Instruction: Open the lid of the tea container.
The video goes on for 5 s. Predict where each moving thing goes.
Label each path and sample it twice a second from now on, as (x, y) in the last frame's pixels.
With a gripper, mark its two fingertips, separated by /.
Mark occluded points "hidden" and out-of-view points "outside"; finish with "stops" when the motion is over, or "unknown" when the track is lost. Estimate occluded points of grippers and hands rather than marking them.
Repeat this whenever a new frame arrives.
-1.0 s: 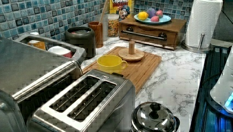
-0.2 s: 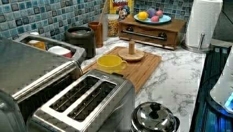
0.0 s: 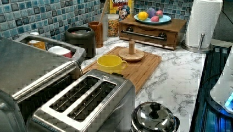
black robot gripper: outside (114, 19)/(129, 18) (119, 24)/(137, 22) (119, 29)/(137, 26) (120, 34)/(137, 32) (122, 41)/(139, 39) (123, 48)/(140, 45) (124, 52)/(140, 49) (124, 55)/(140, 51) (127, 54)/(137, 51) (129, 53)/(134, 51)

